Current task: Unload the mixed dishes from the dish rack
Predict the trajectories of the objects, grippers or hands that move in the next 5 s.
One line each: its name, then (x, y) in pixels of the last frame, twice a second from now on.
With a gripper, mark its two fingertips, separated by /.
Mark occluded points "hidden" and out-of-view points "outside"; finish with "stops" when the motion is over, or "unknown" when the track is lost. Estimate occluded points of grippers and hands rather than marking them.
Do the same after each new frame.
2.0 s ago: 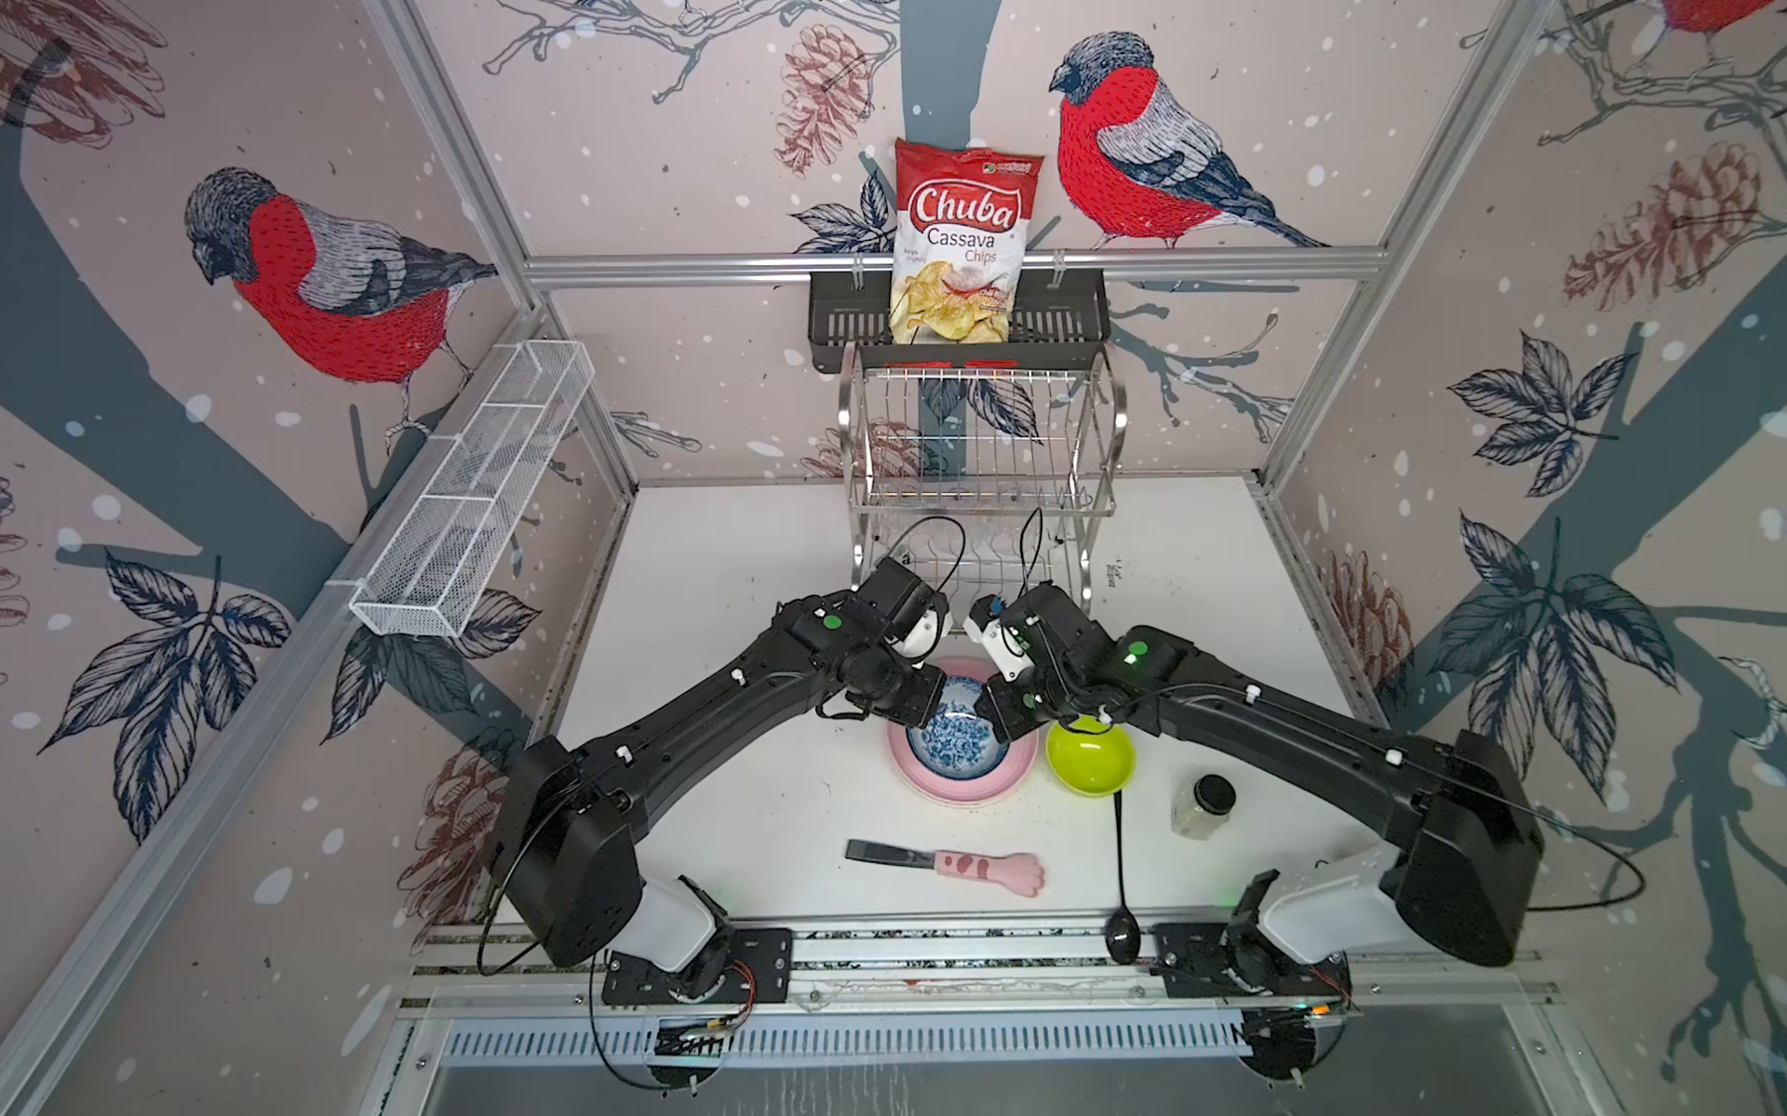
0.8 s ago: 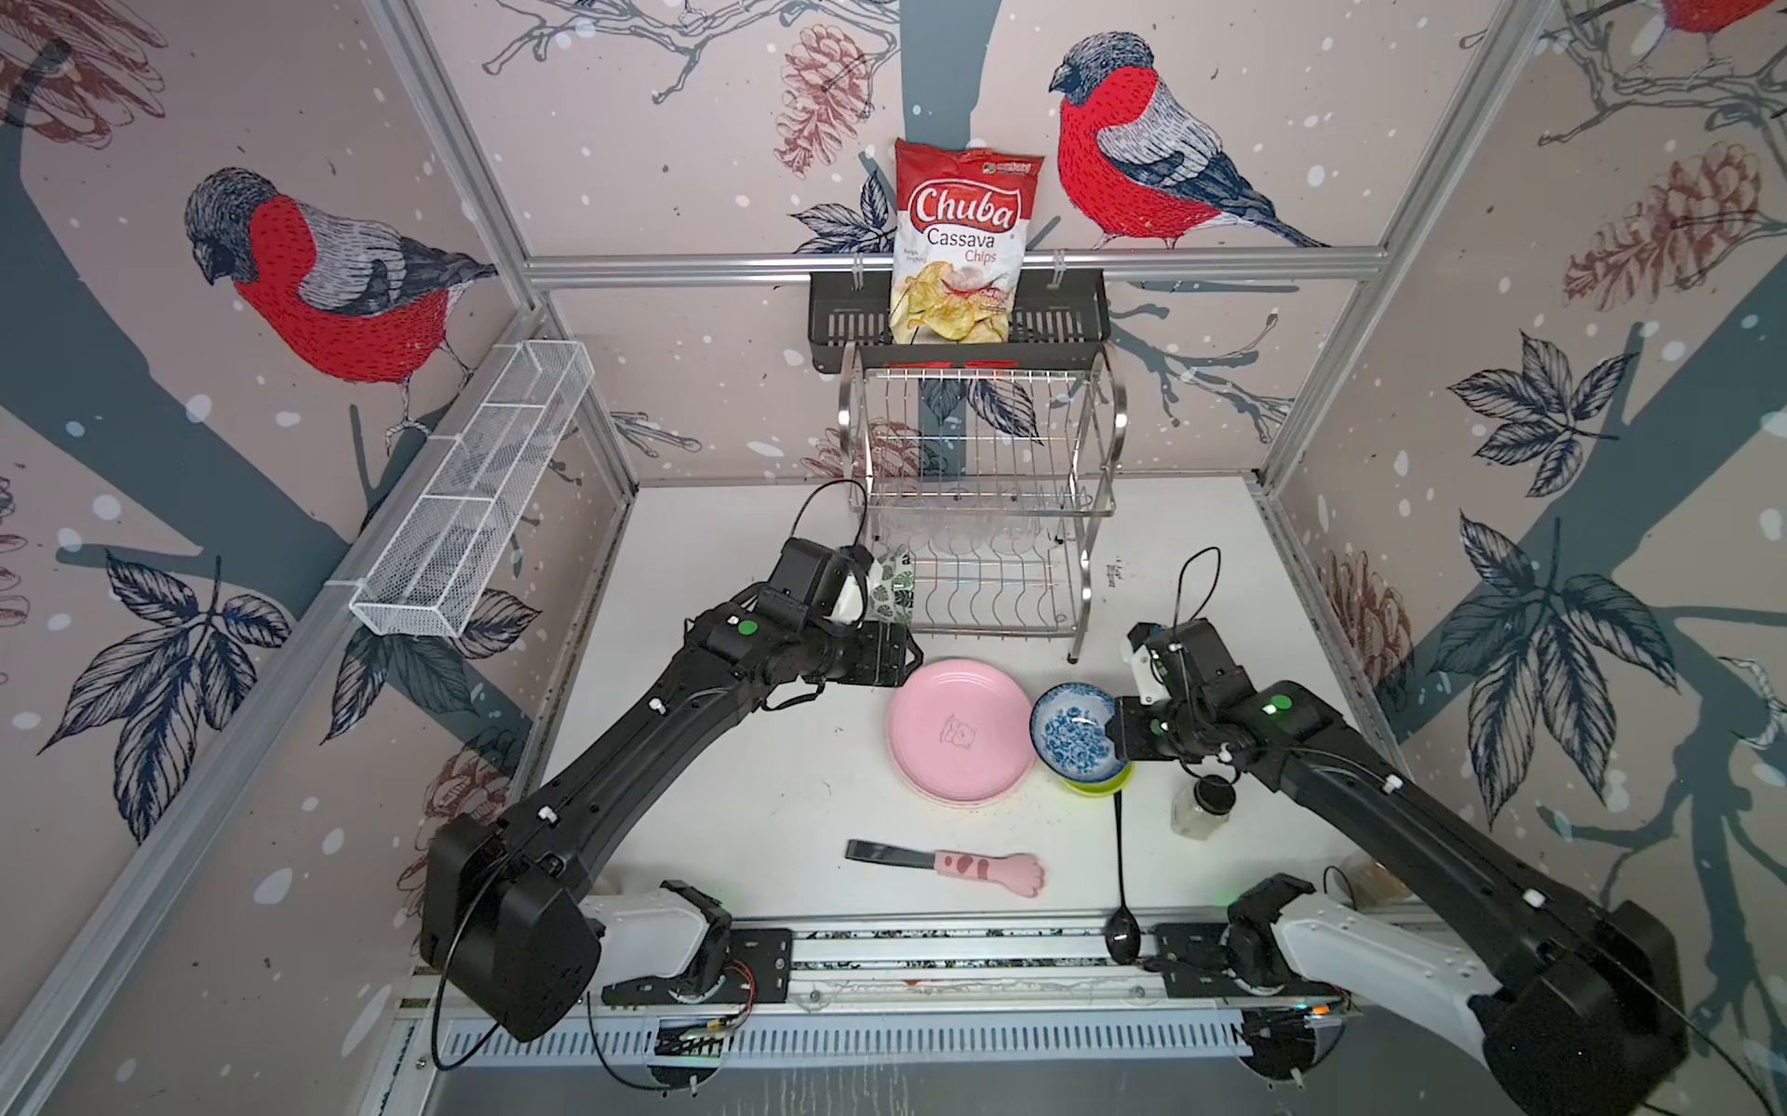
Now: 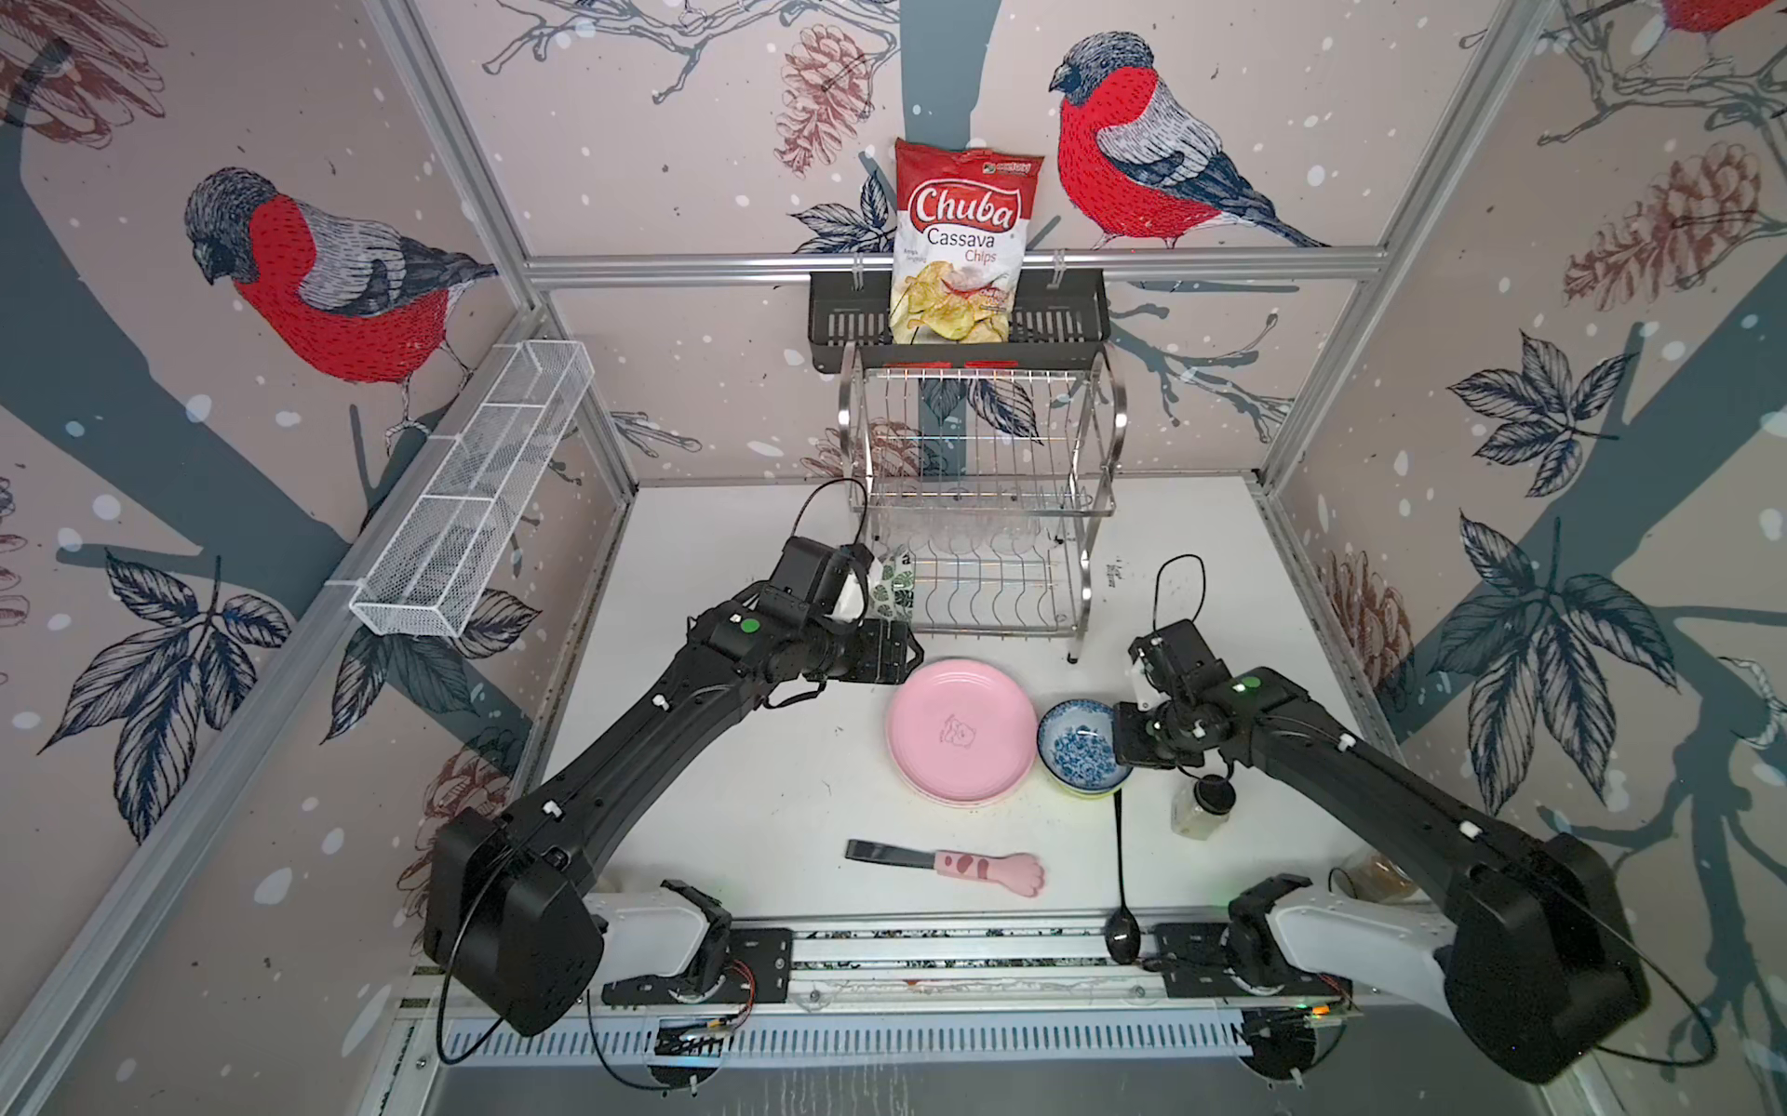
robot's left gripper: (868, 654)/(921, 656) (866, 654)/(920, 656) (866, 653)/(919, 655) (866, 654)/(919, 654) (864, 653)/(918, 653) (860, 649)/(914, 649) (856, 647)/(911, 646) (849, 645)/(903, 642) (815, 626)/(866, 615) (825, 601)/(867, 591) (833, 601)/(865, 593)
robot's right gripper: (1114, 748)/(1120, 749) (1115, 738)/(1130, 740) (1125, 728)/(1132, 729) (1121, 735)/(1129, 737) (1118, 700)/(1133, 703) (1085, 692)/(1100, 691) (1024, 673)/(1039, 670) (954, 657)/(979, 649) (900, 640)/(927, 630) (894, 605)/(920, 599) (883, 597)/(906, 594)

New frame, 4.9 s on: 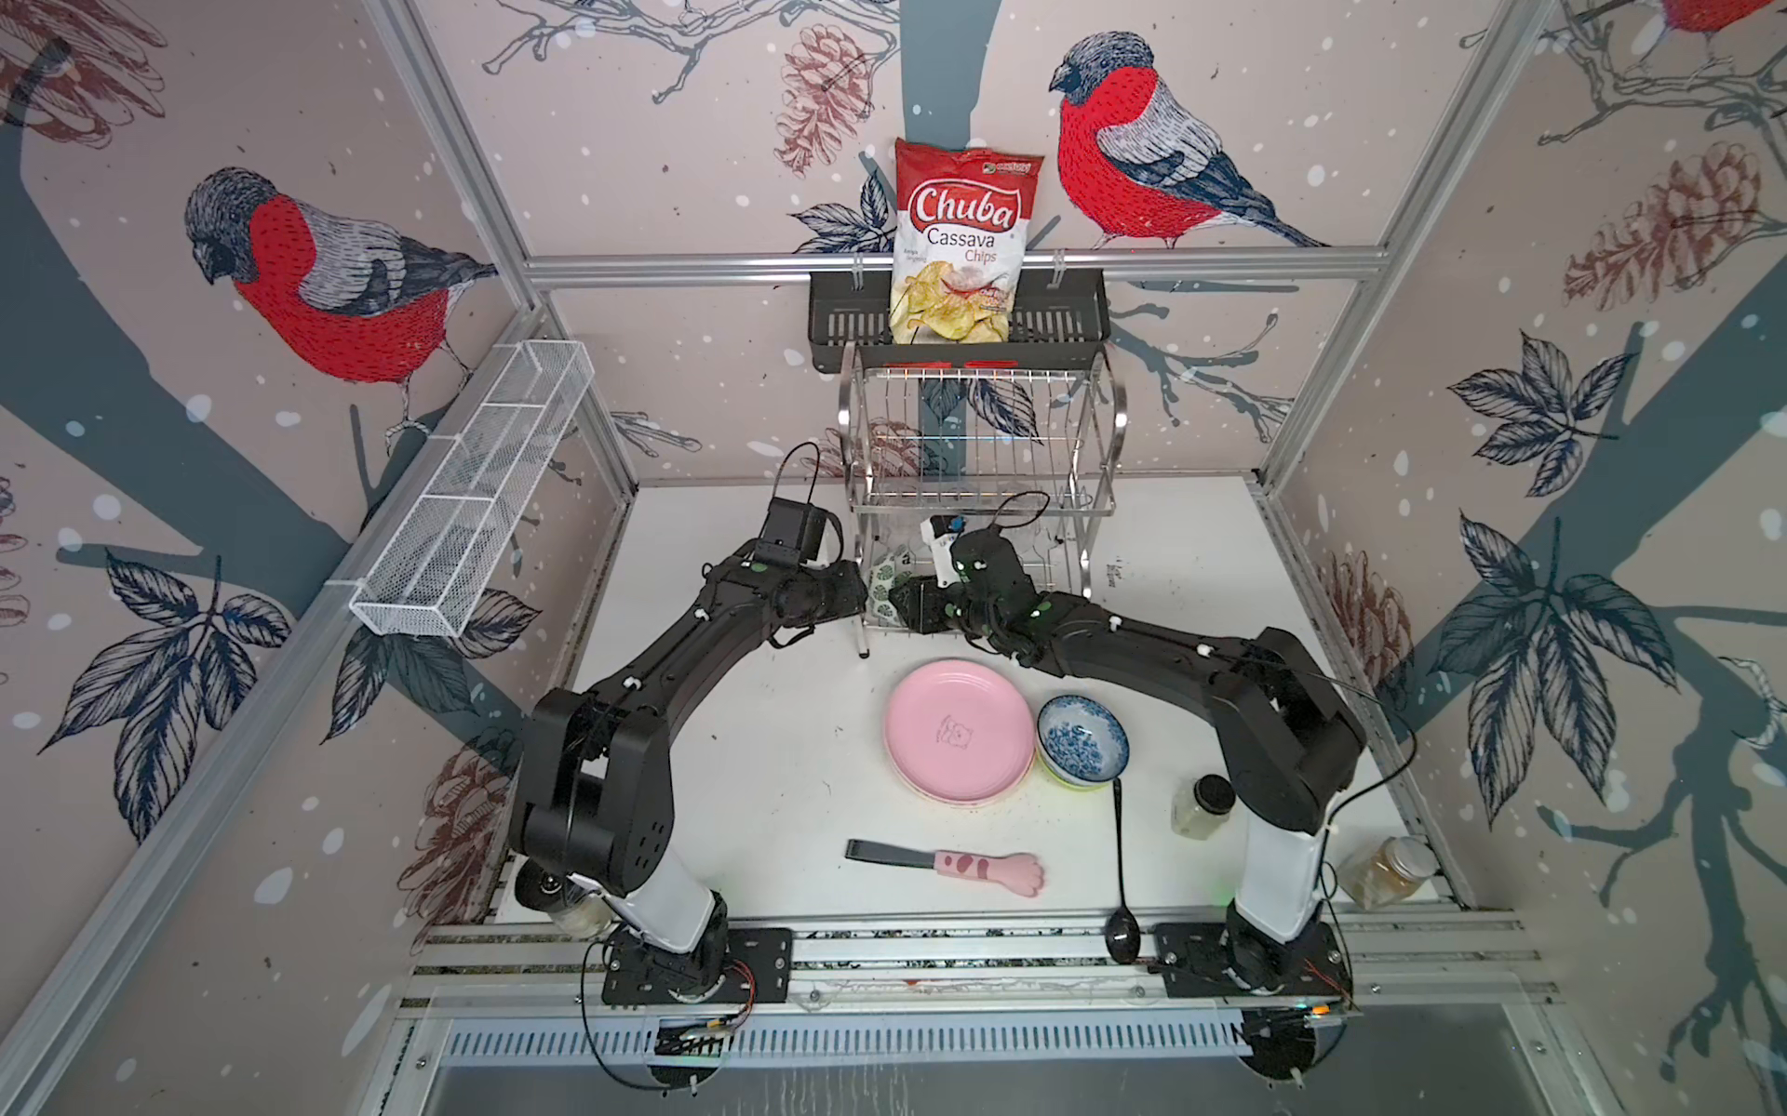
green leaf-patterned bowl: (893, 586) (893, 586) (893, 586) (899, 587) (909, 588) (901, 584) (908, 581) (924, 590) (917, 609) (925, 637) (944, 677)
robot's right gripper: (887, 596)/(911, 593) (872, 593)/(891, 591) (867, 586)/(869, 586) (882, 588)/(885, 588) (891, 586)/(893, 587) (885, 570)/(887, 571) (894, 569)/(895, 570) (906, 579)/(908, 580) (894, 607)/(895, 607) (906, 637)/(909, 637) (919, 689)/(923, 688)

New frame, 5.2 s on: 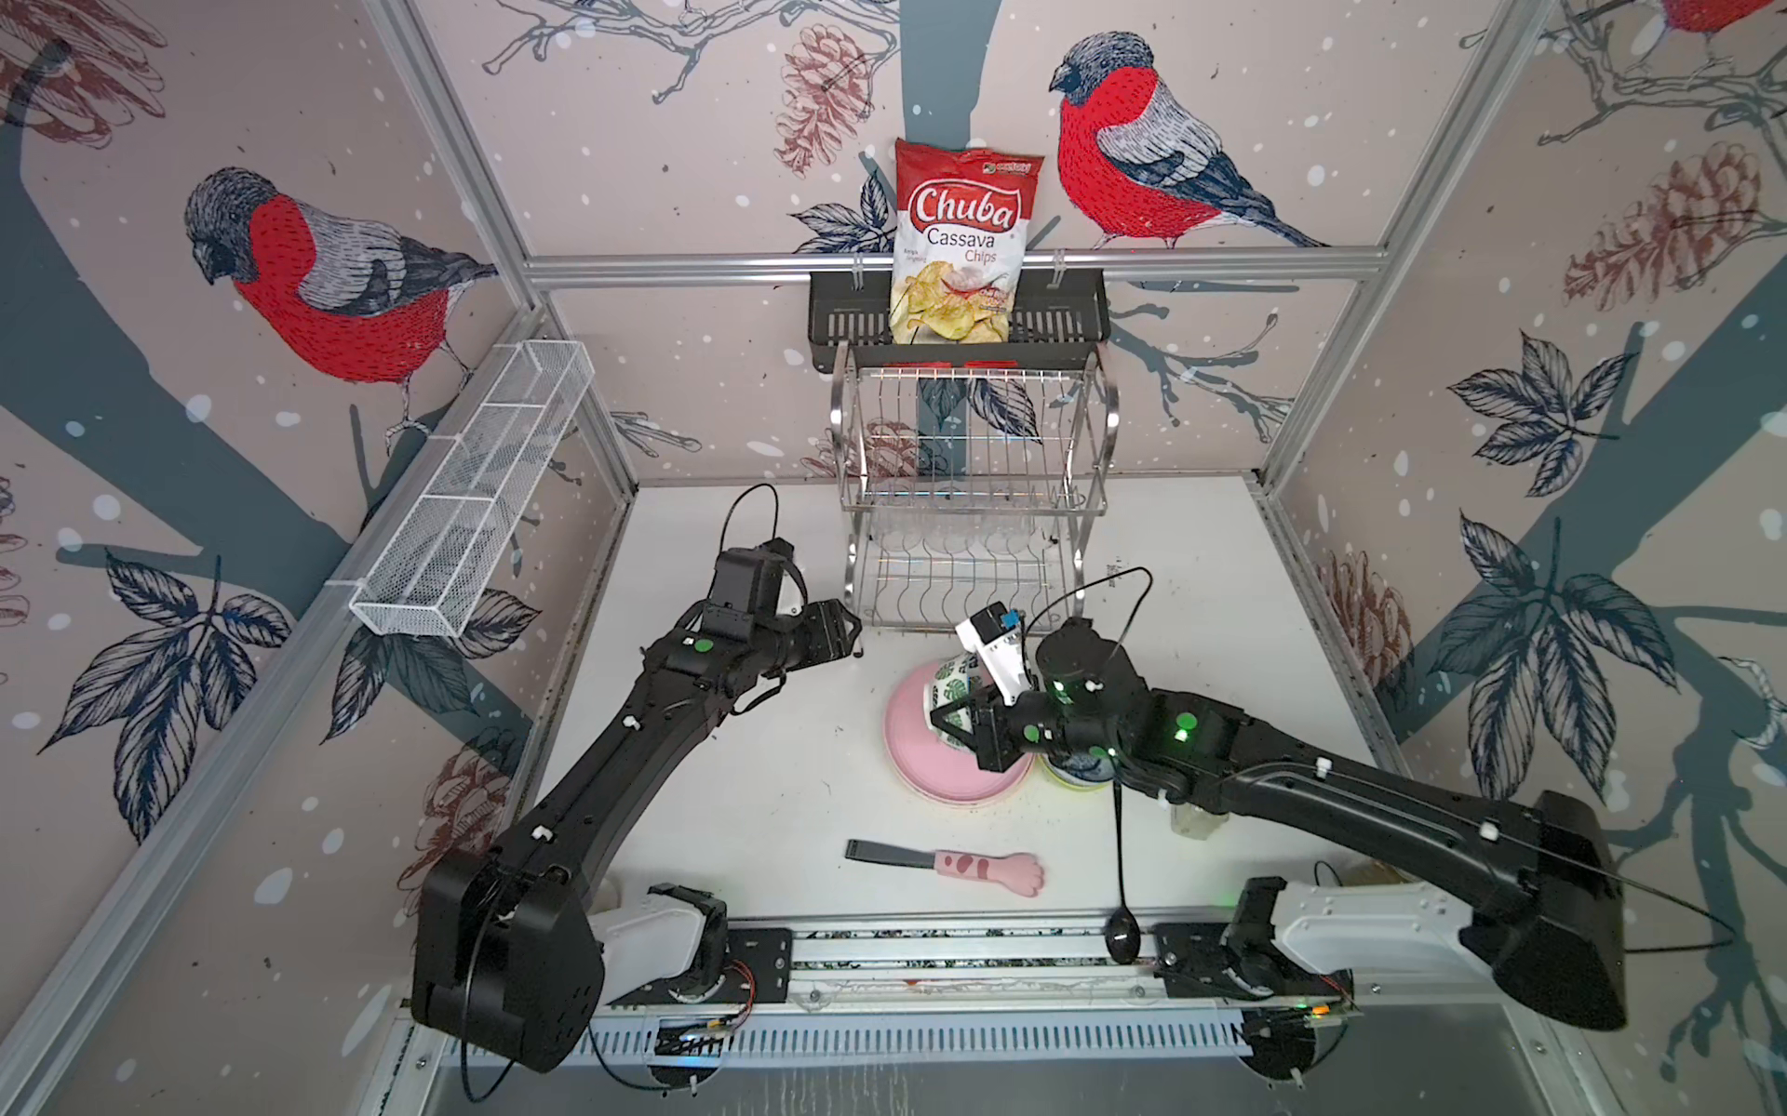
green leaf-patterned bowl: (952, 695) (966, 707) (969, 717) (963, 714) hidden hidden (961, 717) (966, 721) (967, 721) (959, 722) (984, 716)
robot's left gripper: (820, 636)/(860, 625) (849, 632)/(907, 633) (866, 657)/(925, 661) (915, 671)/(972, 681) (923, 697)/(962, 708) (940, 702)/(946, 704) (946, 699)/(952, 700) (941, 713)/(946, 715) (939, 712)/(944, 714) (931, 712)/(936, 714) (926, 683)/(957, 691)
robot's right gripper: (932, 718)/(935, 716) (948, 763)/(953, 759) (940, 765)/(944, 761) (936, 761)/(939, 756) (937, 750)/(939, 745) (942, 760)/(944, 753) (941, 752)/(961, 717) (997, 671)/(1023, 649) (1004, 673)/(1027, 666) (978, 713)/(982, 712) (998, 711)/(1003, 710)

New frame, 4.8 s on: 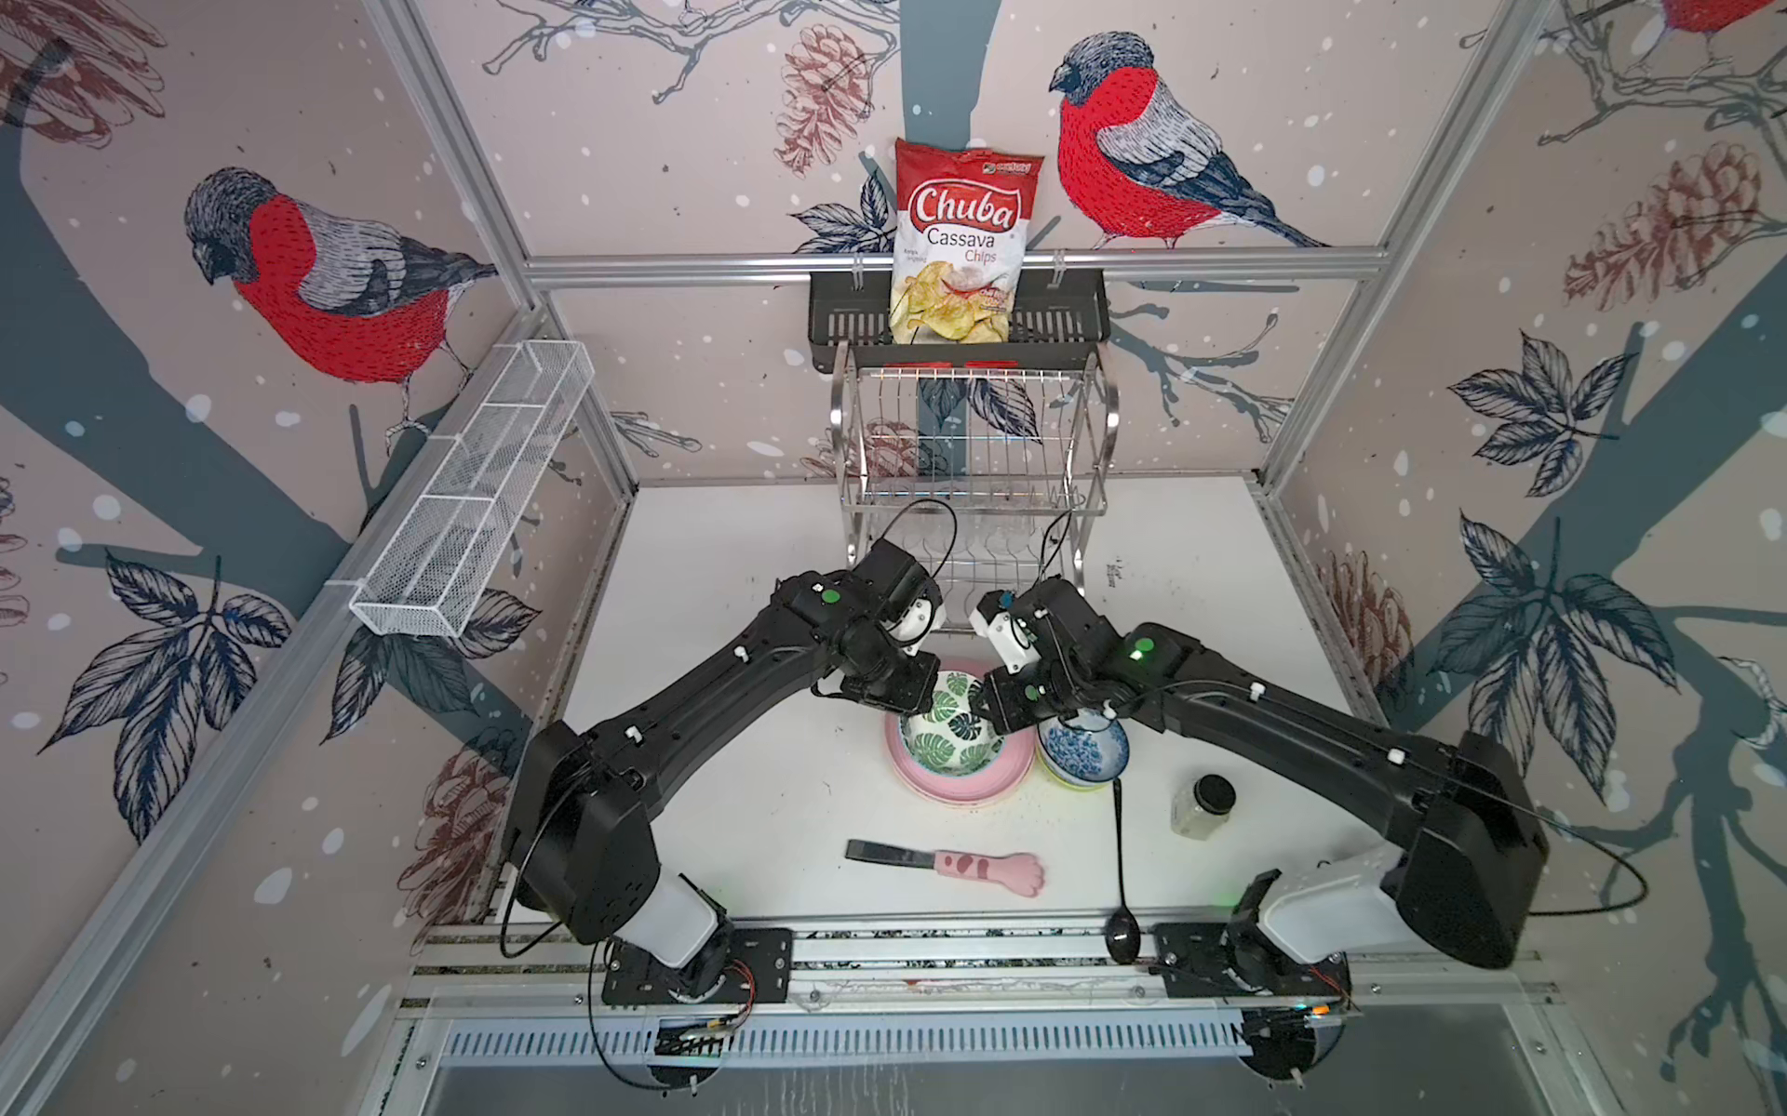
green leaf-patterned bowl: (952, 725) (1033, 703) (1083, 720) stops
robot's left gripper: (923, 704)/(933, 707) (924, 640)/(968, 652) (891, 614)/(940, 622) (889, 618)/(938, 624) (889, 619)/(938, 625) (889, 618)/(939, 624) (835, 620)/(891, 619) (823, 615)/(878, 609) (821, 605)/(883, 598) (827, 611)/(882, 602) (862, 606)/(878, 604)
robot's right gripper: (973, 709)/(977, 707) (1060, 696)/(1065, 695) (1113, 721)/(1118, 722) (1105, 729)/(1110, 730) (1110, 715)/(1121, 717) (1108, 714)/(1127, 717) (1109, 675)/(1143, 678) (1085, 642)/(1124, 639) (1060, 606)/(1128, 605) (1042, 608)/(1110, 605) (1009, 602)/(1066, 594)

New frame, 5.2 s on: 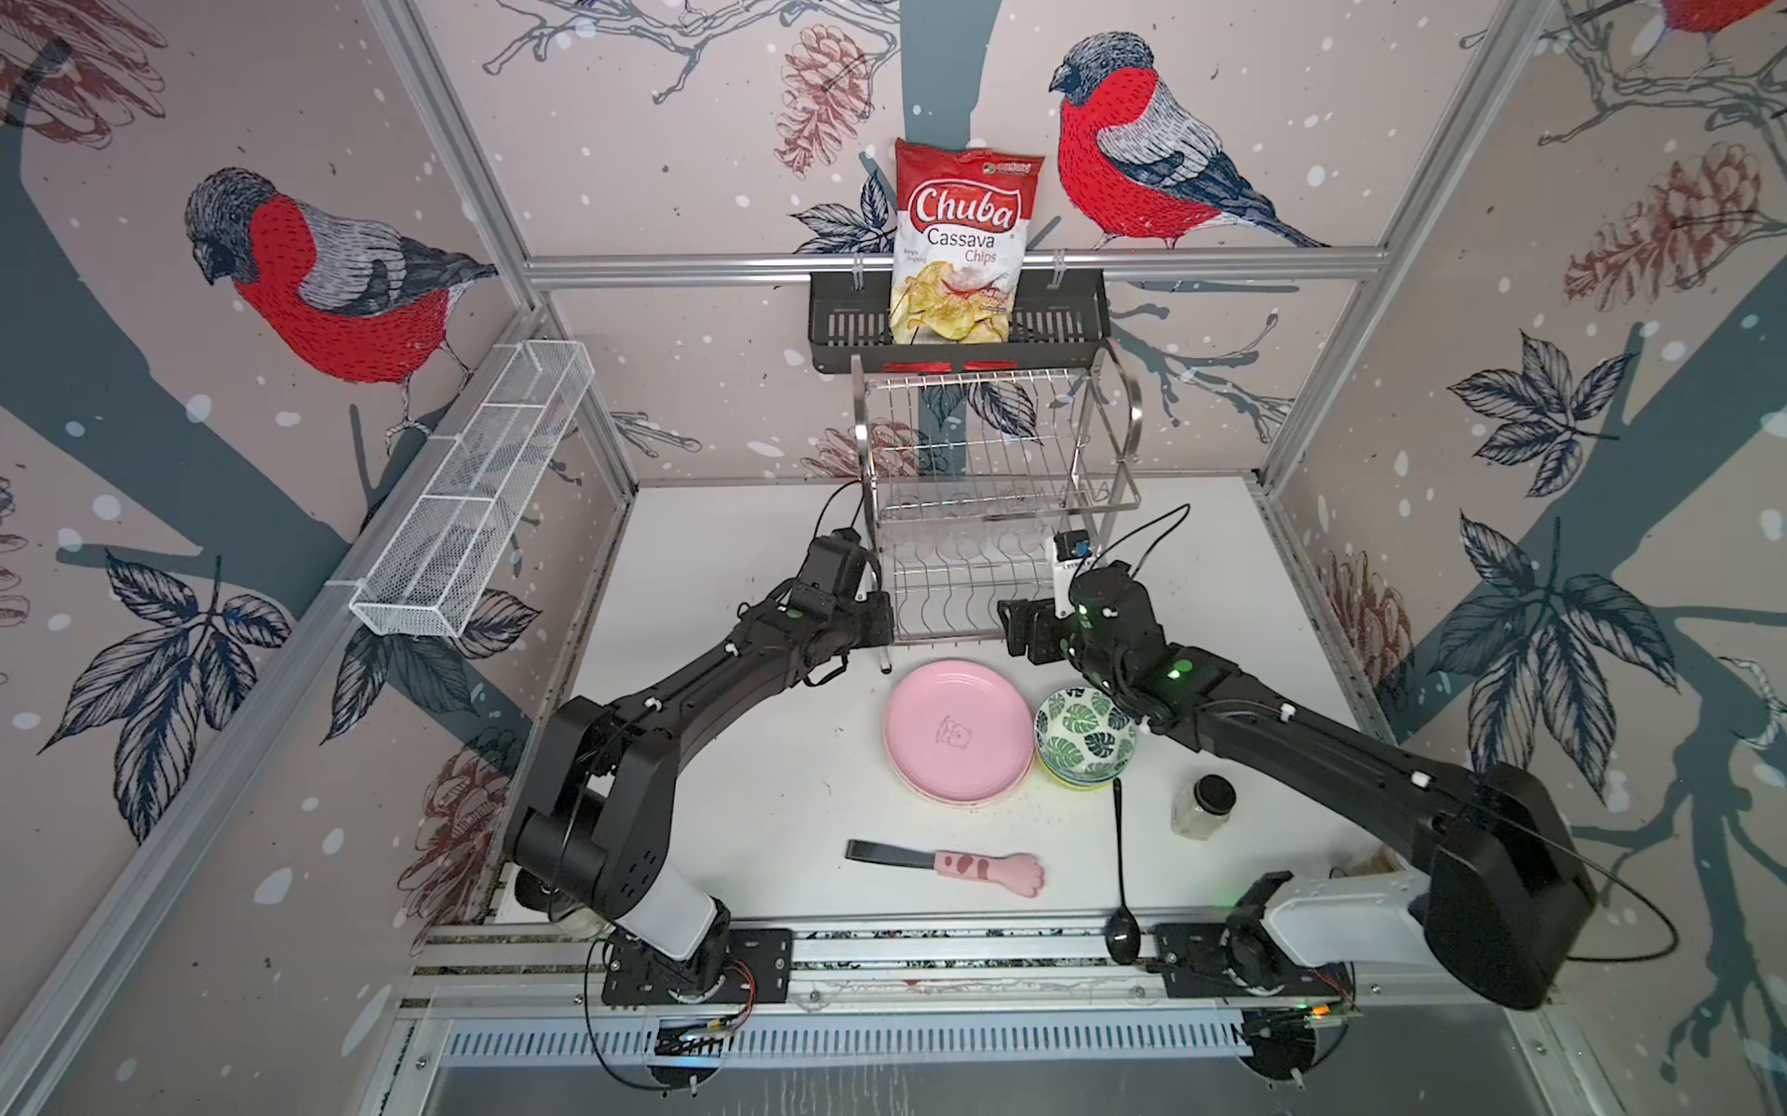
clear drinking glass: (988, 536) (988, 536) (988, 536) (986, 534) (984, 531) (986, 529) (991, 528) (1000, 533) (1005, 547) (1008, 561) (1014, 575)
robot's right gripper: (1001, 605)/(1057, 596) (1020, 568)/(1073, 566) (997, 543)/(1050, 540) (988, 525)/(1043, 522) (989, 499)/(1045, 499) (988, 496)/(1038, 497) (996, 493)/(1036, 494) (1000, 505)/(1039, 506) (1006, 528)/(1044, 531) (1007, 542)/(1041, 549) (1014, 554)/(1045, 567)

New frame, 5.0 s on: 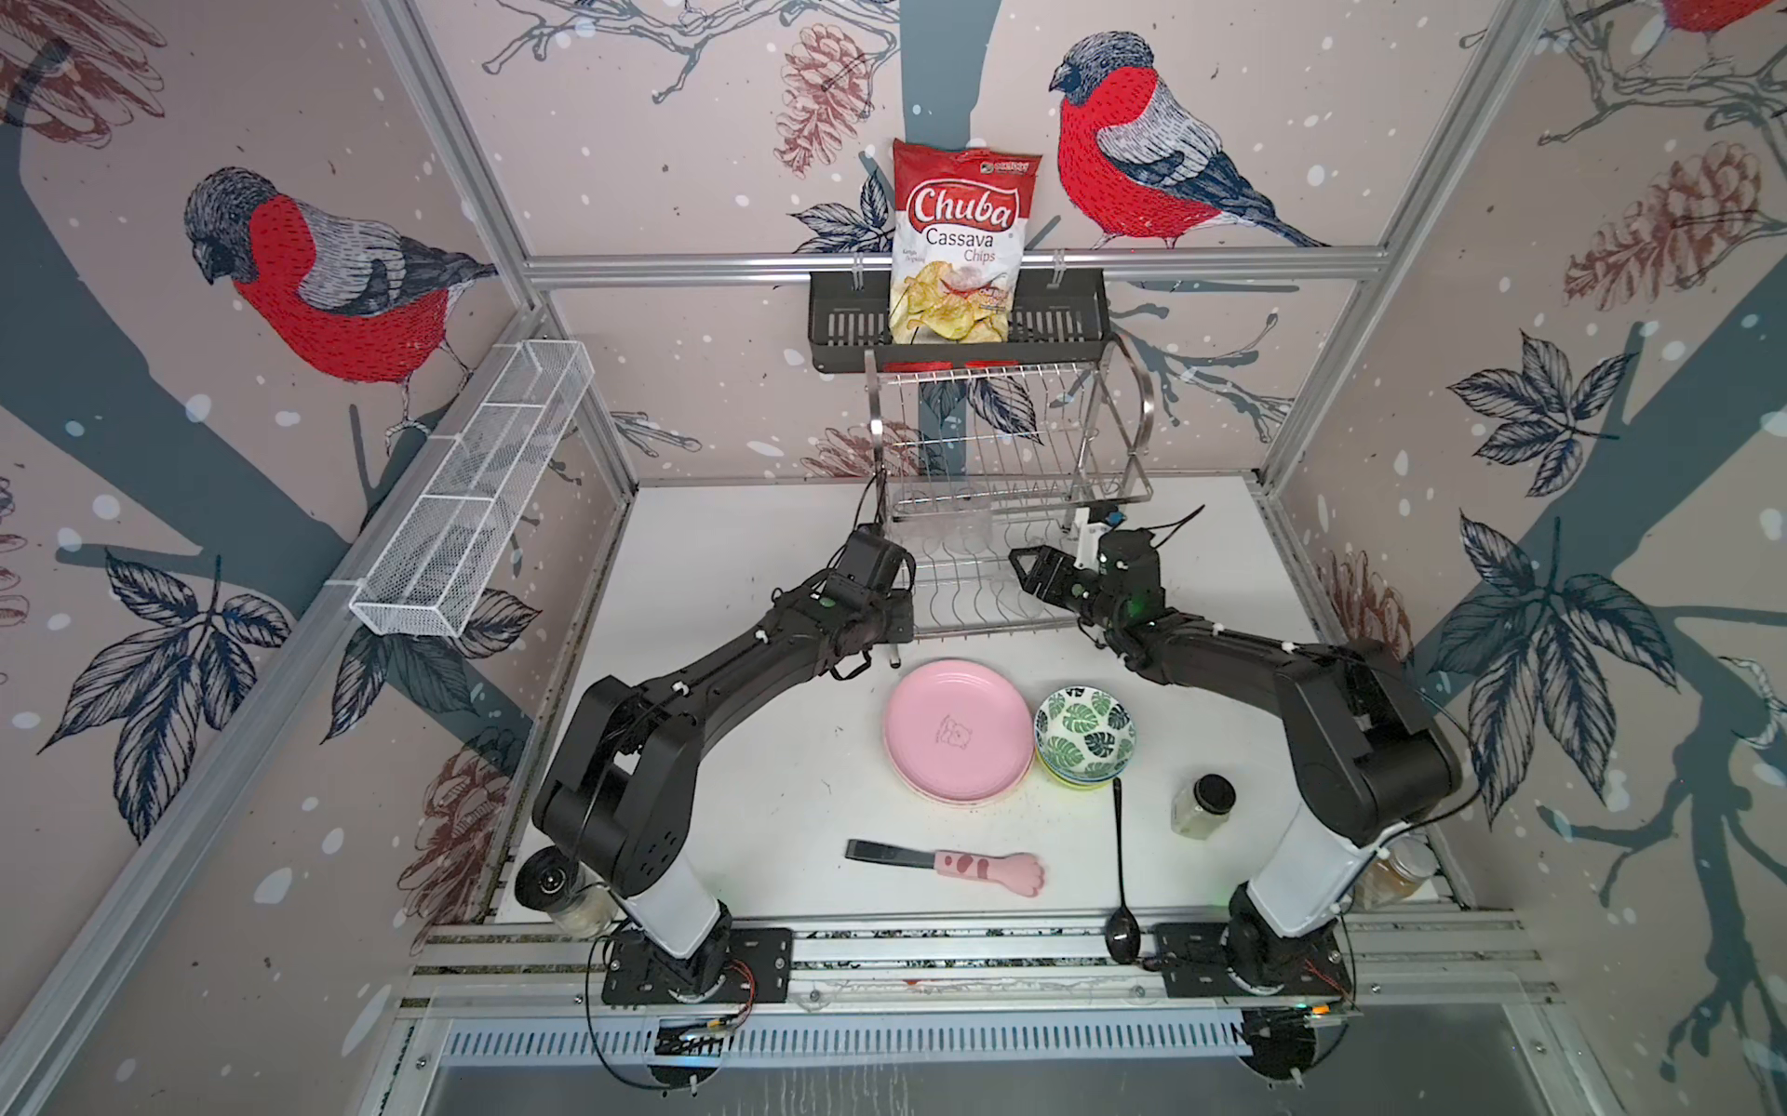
clear drinking glass: (1014, 575) (1032, 582) (1029, 619) (1028, 657) (1050, 681) (1047, 680) (1048, 674) (1038, 666) (934, 685) (874, 728) (854, 770)
robot's left gripper: (889, 615)/(898, 615) (881, 624)/(910, 623) (843, 636)/(888, 632) (831, 680)/(878, 676) (938, 678)/(994, 692) (1000, 669)/(1040, 679) (1054, 675)/(1066, 679) (1053, 659)/(1059, 662) (940, 650)/(945, 651) (859, 745)/(865, 747) (875, 775)/(881, 777)
robot's right gripper: (1014, 554)/(1045, 567) (1032, 549)/(1060, 566) (1029, 573)/(1054, 590) (1023, 616)/(1044, 631) (1055, 629)/(1066, 650) (1048, 623)/(1051, 651) (1043, 617)/(1037, 648) (1051, 612)/(1038, 649) (1079, 609)/(1076, 654) (1095, 605)/(1103, 652) (1099, 619)/(1107, 666)

